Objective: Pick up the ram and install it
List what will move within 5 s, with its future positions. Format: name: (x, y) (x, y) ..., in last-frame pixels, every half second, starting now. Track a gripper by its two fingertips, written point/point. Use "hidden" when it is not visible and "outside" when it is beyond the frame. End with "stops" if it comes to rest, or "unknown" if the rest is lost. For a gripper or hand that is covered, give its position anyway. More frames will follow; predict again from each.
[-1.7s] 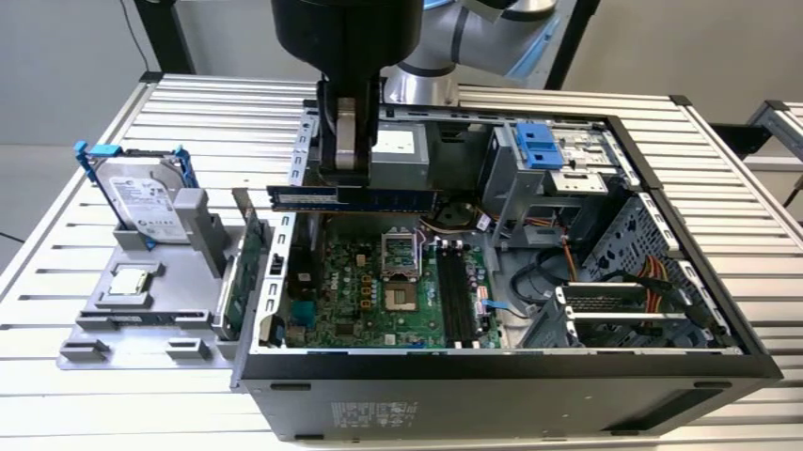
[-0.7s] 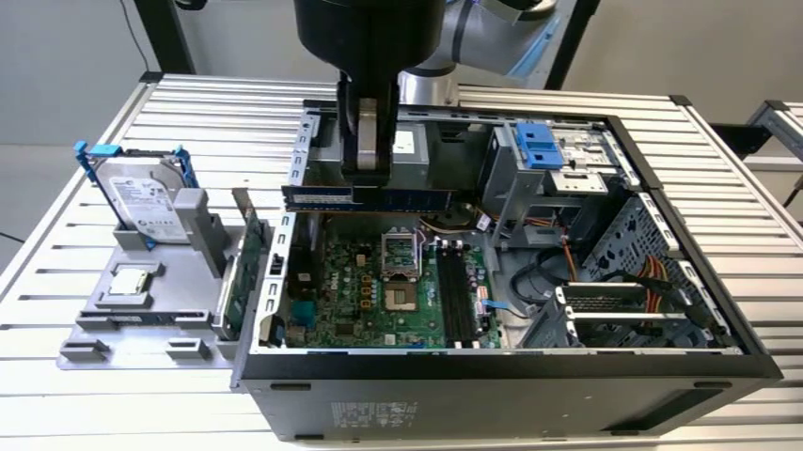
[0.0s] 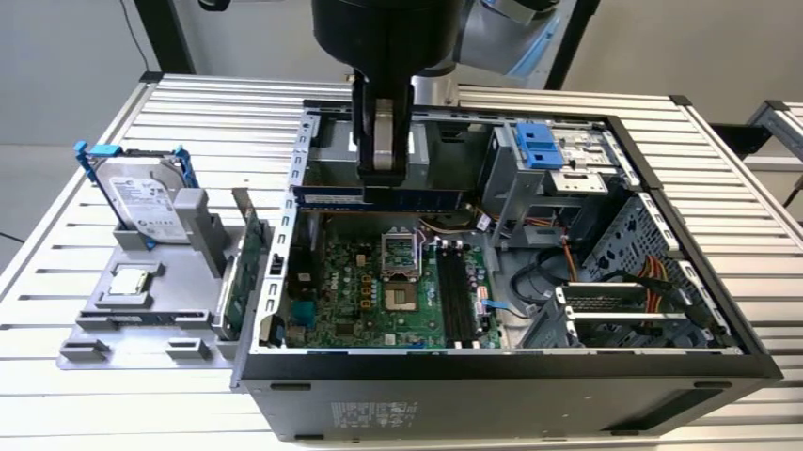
blue RAM stick: (378, 199) (383, 199) (391, 199) (402, 199) (412, 198) (423, 198) (433, 197) (440, 192) (447, 188) (458, 183) (476, 180)
gripper: (379, 194)/(379, 194) (385, 194)/(385, 194) (390, 194)/(390, 194) (395, 194)/(395, 194) (408, 194)/(408, 194) (426, 192)/(426, 192) (434, 192)/(434, 192) (440, 190)/(440, 190) (446, 184)/(446, 184) (455, 177)/(455, 177) (476, 175)/(476, 175)

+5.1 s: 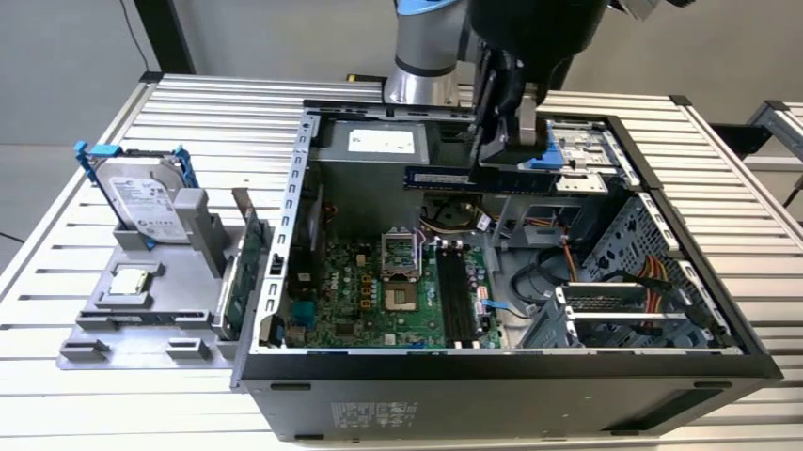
blue RAM stick: (482, 180) (498, 180) (505, 180) stops
gripper: (481, 175)/(481, 175) (499, 175)/(499, 175) (505, 175)/(505, 175) stops

